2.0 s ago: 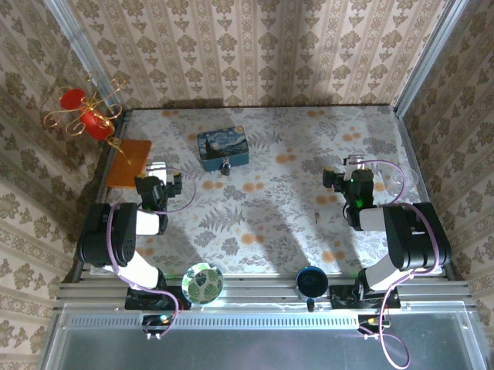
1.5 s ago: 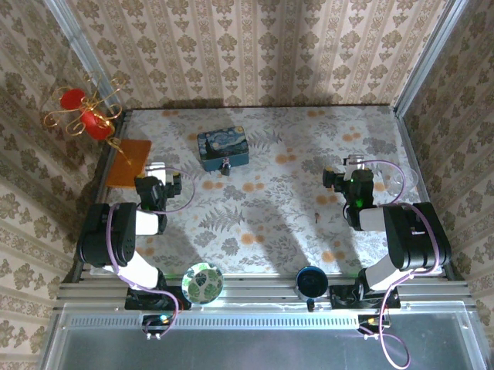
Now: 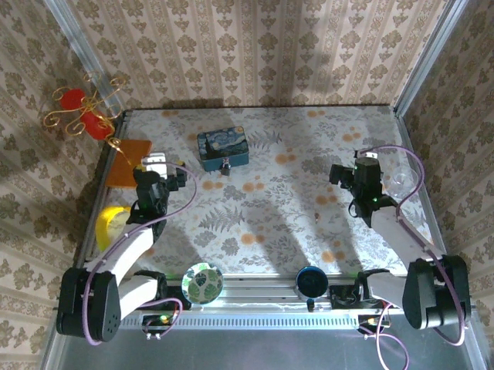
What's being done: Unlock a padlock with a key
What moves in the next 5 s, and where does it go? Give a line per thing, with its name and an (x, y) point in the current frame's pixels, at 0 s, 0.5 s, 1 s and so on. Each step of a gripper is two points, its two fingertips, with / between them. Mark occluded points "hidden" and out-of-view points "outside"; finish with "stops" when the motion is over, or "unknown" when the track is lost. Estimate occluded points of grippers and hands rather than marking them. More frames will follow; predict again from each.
small metal key: (316, 217) (316, 217) (316, 217) (316, 217) (317, 217) (317, 215) (314, 206) (304, 197) (295, 188) (287, 180) (287, 180)
robot's left gripper: (147, 162)/(177, 159) (166, 172)/(194, 169) (168, 172)/(195, 167) (170, 175)/(197, 171) (169, 175)/(196, 170) (169, 176)/(196, 171) (177, 177)/(203, 173) (229, 176)/(253, 180) (267, 180)/(280, 185) (279, 184)/(288, 188) (287, 183)/(291, 185)
robot's right gripper: (339, 167)/(367, 171) (330, 195)/(354, 199) (315, 207)/(329, 208) (313, 210)/(323, 210) (314, 211)/(322, 211) (317, 210)/(317, 210) (315, 199)/(315, 199) (297, 183)/(297, 183) (292, 176)/(292, 176) stops

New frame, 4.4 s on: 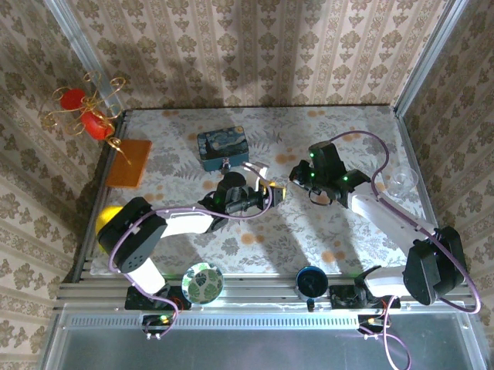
small metal key: (287, 180) (287, 180) (287, 180) (268, 182) (263, 195) (263, 200) (260, 201) (259, 200) (259, 187) (258, 169) (255, 164)
robot's left gripper: (277, 182)/(287, 187) (286, 184)/(291, 186) (289, 183)/(290, 183) (269, 180)/(269, 180) (262, 198)/(262, 198) (262, 203)/(262, 203) (260, 201)/(260, 201) (258, 200)/(258, 201) (245, 181)/(252, 194) (237, 161)/(246, 167) (245, 158)/(250, 162)
robot's right gripper: (292, 175)/(292, 175) (292, 175)/(292, 175) (291, 175)/(291, 175) (287, 176)/(293, 177) (275, 183)/(280, 180) (261, 200)/(265, 196) (260, 202)/(263, 199) (261, 201)/(261, 201) (264, 189)/(264, 189) (263, 170)/(263, 170) (258, 164)/(258, 164)

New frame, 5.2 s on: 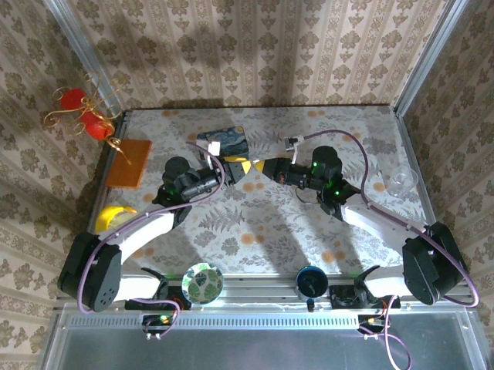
small metal key: (253, 162) (253, 161) (252, 162) (247, 170) (250, 188) (250, 187) (249, 187) (248, 187) (248, 186) (260, 180) (275, 174)
robot's left gripper: (247, 158)/(250, 160) (249, 156)/(251, 157) (250, 156)/(250, 156) (245, 161)/(245, 161) (248, 180)/(248, 180) (249, 181)/(249, 181) (249, 181)/(249, 181) (247, 179)/(247, 179) (245, 177)/(245, 180) (212, 150)/(235, 160) (206, 166)/(233, 166)
robot's right gripper: (257, 164)/(257, 164) (256, 164)/(256, 164) (255, 166)/(257, 167) (260, 176)/(265, 171) (258, 185)/(262, 175) (253, 191)/(255, 183) (249, 190)/(249, 186) (249, 190)/(249, 188) (249, 188)/(249, 188) (264, 175)/(264, 175) (281, 175)/(281, 175)

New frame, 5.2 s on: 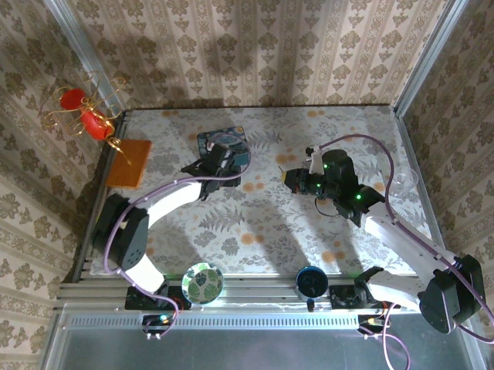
small metal key: (281, 171) (282, 173) (279, 171) (279, 171) (279, 172) (283, 181) (288, 196) (283, 205) (278, 214) (271, 211) (264, 208)
blue painted tin box: (223, 148) (223, 148) (224, 145) (225, 143) (226, 142) (227, 147) (231, 159) (238, 166) (245, 174) (247, 173) (249, 172)
robot's left gripper: (213, 170)/(235, 169) (217, 169)/(238, 169) (220, 162)/(238, 163) (222, 160)/(235, 160) (226, 158)/(232, 158) (229, 164)/(236, 164) (236, 180)/(243, 179) (248, 195)/(255, 193) (254, 196)/(261, 193) (257, 194)/(263, 191) (259, 194)/(265, 191)
robot's right gripper: (283, 176)/(283, 176) (284, 177)/(284, 177) (282, 177)/(282, 177) (281, 176)/(281, 176) (281, 176)/(281, 176) (284, 187)/(284, 187) (291, 201)/(291, 201) (293, 215)/(293, 215) (278, 217)/(278, 217) (266, 215)/(266, 215) (265, 211)/(265, 211)

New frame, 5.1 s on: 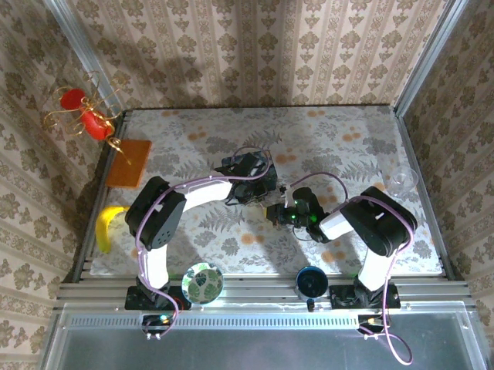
small metal key: (262, 207) (262, 206) (262, 204) (262, 201) (262, 198) stops
robot's right gripper: (265, 211)/(265, 211) (265, 208)/(265, 208) (265, 207)/(265, 207) (264, 204)/(264, 204) (264, 199)/(264, 199) (262, 199)/(262, 199) (264, 198)/(264, 198) stops

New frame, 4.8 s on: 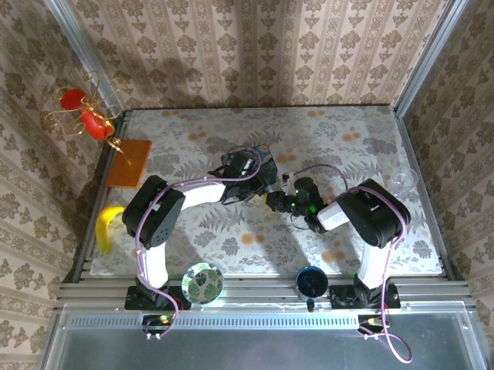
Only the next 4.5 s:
robot's right gripper: (264, 196)/(264, 196) (264, 196)/(271, 197) (268, 197)/(274, 197) (273, 200)/(277, 201) (270, 199)/(274, 200) (269, 197)/(272, 198) (270, 199)/(272, 199) (271, 199)/(271, 199) (269, 197)/(269, 197) (268, 194)/(268, 194)

